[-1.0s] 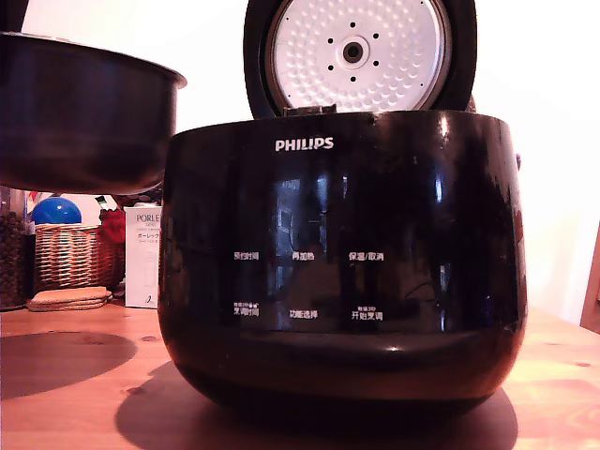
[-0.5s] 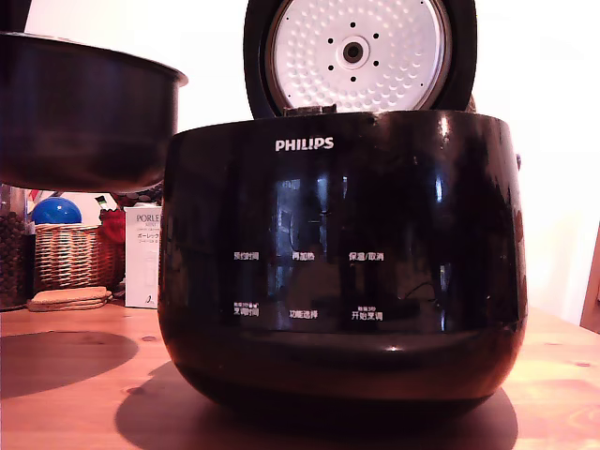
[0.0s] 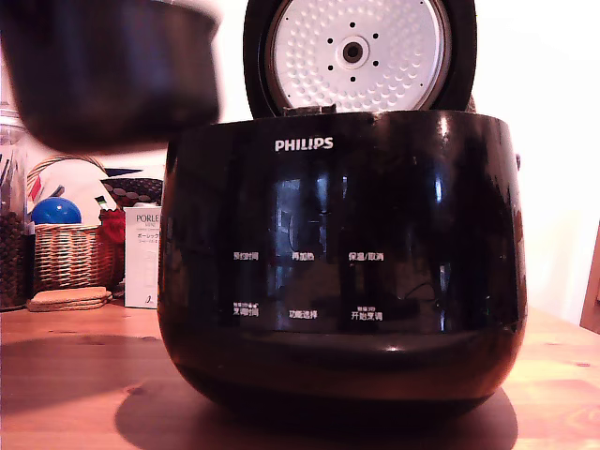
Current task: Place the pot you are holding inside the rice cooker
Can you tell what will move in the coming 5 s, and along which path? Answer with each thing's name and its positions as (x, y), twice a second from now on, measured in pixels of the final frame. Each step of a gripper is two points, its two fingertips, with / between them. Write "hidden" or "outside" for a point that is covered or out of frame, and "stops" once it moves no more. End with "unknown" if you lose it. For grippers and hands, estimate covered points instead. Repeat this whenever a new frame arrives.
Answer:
dark metal inner pot: (109, 68) (187, 48) (271, 43) (325, 55) (328, 80) (341, 103) (343, 110) (345, 120) (347, 130) (347, 139) (345, 155)
black robot gripper: (22, 37)/(37, 30) (96, 19)/(111, 12) (181, 21)/(196, 13) (241, 37)/(255, 29) (257, 63)/(270, 54) (266, 97)/(279, 87) (271, 103)/(284, 92) (279, 109)/(292, 98) (287, 114)/(300, 103) (294, 117)/(306, 107) (293, 118)/(307, 109)

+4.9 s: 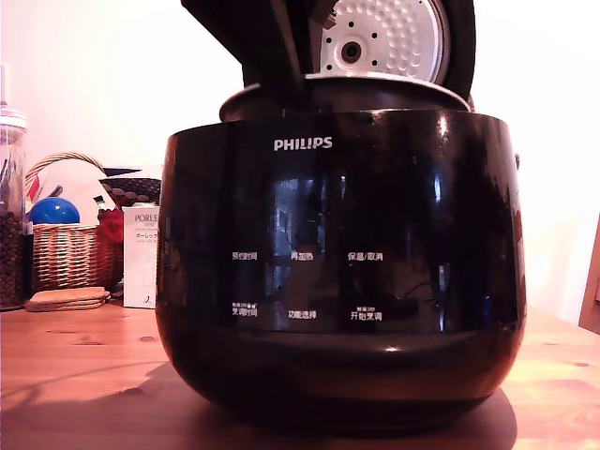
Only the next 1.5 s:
dark metal inner pot: (345, 153) (345, 164) (345, 176) (345, 188)
black robot gripper: (295, 121)/(308, 112) (285, 107)/(303, 98) (275, 94)/(297, 85) (264, 81)/(291, 71)

